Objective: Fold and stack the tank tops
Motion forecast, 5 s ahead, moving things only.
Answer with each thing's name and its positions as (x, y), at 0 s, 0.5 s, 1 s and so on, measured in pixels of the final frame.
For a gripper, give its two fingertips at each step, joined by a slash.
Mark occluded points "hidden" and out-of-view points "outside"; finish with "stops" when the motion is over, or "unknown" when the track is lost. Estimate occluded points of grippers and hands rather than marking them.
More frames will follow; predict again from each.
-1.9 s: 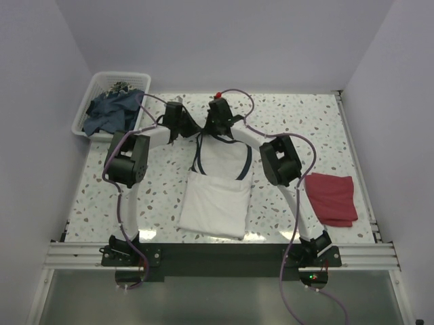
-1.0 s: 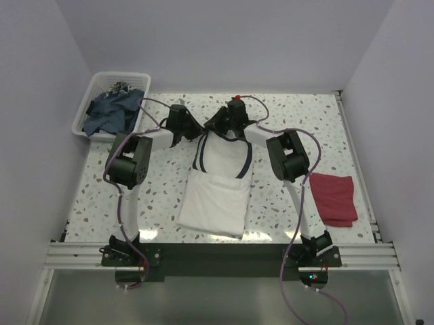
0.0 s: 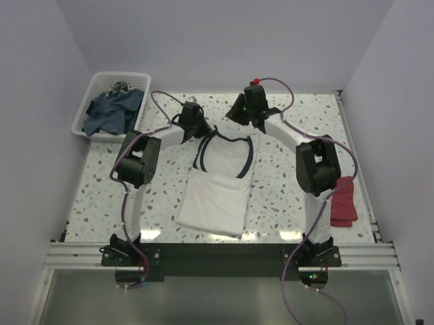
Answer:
white tank top with navy trim and printed logo: (218, 186) (218, 186) (219, 180) (220, 177) stops
robot's left gripper: (210, 132)/(212, 131) (210, 131)/(211, 131) (203, 129)/(206, 127) (202, 124)/(210, 120) (186, 137)/(195, 131) (171, 203)/(183, 198) (173, 216)/(184, 212) (174, 217)/(185, 213) (178, 220)/(187, 217) (181, 219)/(188, 217) (189, 218)/(190, 218)
robot's right gripper: (227, 116)/(232, 118) (248, 145)/(252, 146) (243, 131)/(246, 131) (240, 121)/(249, 121) (253, 145)/(263, 146) (253, 207)/(263, 209) (243, 223)/(252, 224) (246, 225)/(249, 225) (247, 224)/(254, 225) (245, 225)/(253, 226) (243, 225)/(250, 226)

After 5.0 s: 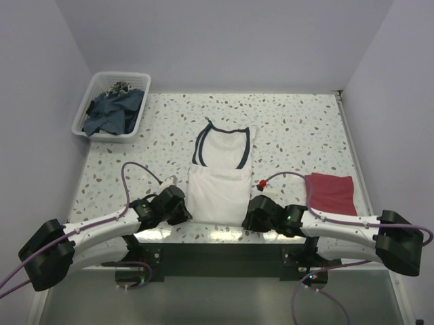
white tank top with navy trim and printed logo: (220, 177) (220, 183) (222, 185) (223, 175) (226, 163) (229, 156) (229, 155) (229, 155) (241, 161) stops
robot's left gripper: (190, 218)/(190, 218) (189, 222)/(190, 222) (191, 227)/(191, 227) (197, 176)/(198, 176) (207, 139)/(207, 139) (215, 124)/(224, 119) (201, 115)/(209, 111) (194, 144)/(196, 143) (215, 181)/(216, 181) (226, 179)/(236, 180) (231, 170)/(246, 179)
robot's right gripper: (243, 225)/(249, 226) (244, 225)/(244, 225) (240, 234)/(240, 234) (248, 189)/(249, 189) (255, 156)/(255, 156) (256, 141)/(268, 144) (243, 149)/(252, 151) (254, 160)/(258, 161) (248, 132)/(258, 134) (272, 128)/(289, 133) (291, 133)/(309, 142)

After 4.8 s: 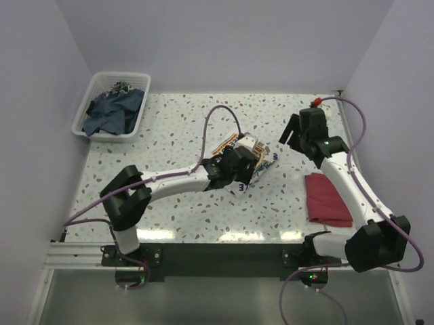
white tank top with navy trim and printed logo: (241, 161) (241, 158) (240, 157) (246, 158) (279, 171) (294, 178) (303, 181) (312, 183) (319, 188) (328, 192) (328, 192)
robot's left gripper: (233, 166)/(249, 173) (248, 165)/(262, 177) (247, 164)/(258, 175) (254, 170)/(254, 171) (290, 171)/(291, 171) (309, 177)/(310, 177) (322, 176)/(323, 176) (333, 173)/(333, 173) (340, 178)/(341, 178) (343, 180)/(353, 179) (319, 180)/(330, 181)
robot's right gripper: (283, 138)/(301, 145) (292, 125)/(310, 135) (291, 127)/(309, 136) (293, 124)/(310, 133) (294, 121)/(312, 130) (294, 120)/(311, 128) (296, 121)/(314, 129) (297, 122)/(314, 129) (296, 124)/(313, 132) stops

